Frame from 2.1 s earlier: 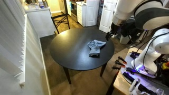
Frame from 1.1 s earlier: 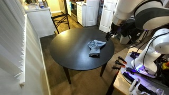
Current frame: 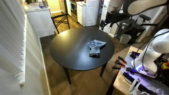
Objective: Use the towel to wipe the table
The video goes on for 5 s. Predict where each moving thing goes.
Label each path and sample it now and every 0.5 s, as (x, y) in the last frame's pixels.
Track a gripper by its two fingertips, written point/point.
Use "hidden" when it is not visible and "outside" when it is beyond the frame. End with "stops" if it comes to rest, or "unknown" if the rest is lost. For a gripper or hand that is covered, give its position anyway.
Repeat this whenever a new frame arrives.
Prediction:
light blue towel: (96, 47) (96, 47) (96, 47) (96, 47) (96, 47) (96, 47) (96, 47) (96, 47) (95, 48) (92, 48) (91, 52)
gripper: (110, 27)/(102, 29) (101, 29)/(94, 28) (101, 29)/(94, 28) (101, 29)/(94, 28) (102, 34)/(96, 34) (103, 43)/(97, 43) (100, 46)/(95, 46) (98, 46)/(95, 46) (96, 46)/(96, 46) (93, 47)/(92, 47) (91, 51)/(90, 51)

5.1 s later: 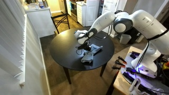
light blue towel: (90, 53) (86, 55) (82, 57) (80, 52) (78, 48) (78, 44) (87, 38) (95, 37) (95, 43) (95, 48) (92, 52)
gripper: (91, 52)/(90, 52) (89, 54)/(88, 54) (81, 55)/(81, 55) (74, 51)/(73, 51) (72, 47)/(71, 47) (79, 42)/(78, 42) (88, 36)/(87, 36) (96, 37)/(96, 37) (97, 42)/(97, 42) (96, 48)/(96, 48) (91, 55)/(90, 55)

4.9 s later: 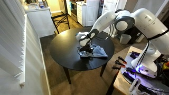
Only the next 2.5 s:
light blue towel: (94, 52) (86, 51) (85, 46) (86, 45) stops
gripper: (93, 54)/(92, 54) (85, 53)/(85, 53) (85, 47)/(85, 47) (88, 45)/(87, 45) (90, 44)/(86, 43) (93, 43)/(88, 42)

